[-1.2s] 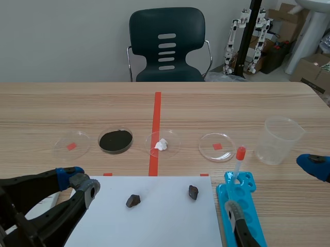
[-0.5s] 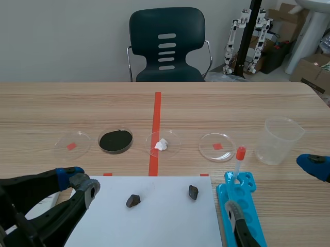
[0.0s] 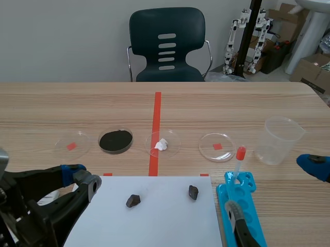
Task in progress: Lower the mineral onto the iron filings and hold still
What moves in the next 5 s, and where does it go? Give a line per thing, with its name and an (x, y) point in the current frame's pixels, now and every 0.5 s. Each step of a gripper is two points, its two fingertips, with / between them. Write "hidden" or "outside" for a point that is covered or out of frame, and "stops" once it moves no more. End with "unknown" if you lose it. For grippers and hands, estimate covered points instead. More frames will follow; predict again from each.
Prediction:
robot's left gripper: (88, 171)/(96, 176) (100, 122)/(106, 123) (108, 117)/(113, 117) (106, 136)/(111, 136) (113, 139)/(118, 139) (113, 140)/(118, 140) (113, 140)/(118, 140) (112, 107)/(118, 107) (128, 117)/(133, 123) (135, 213)/(140, 225) (133, 203)/(139, 214)

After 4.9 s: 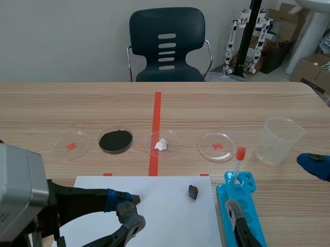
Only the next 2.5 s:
robot's left gripper: (135, 205)/(141, 217) (131, 200)/(138, 210) stops

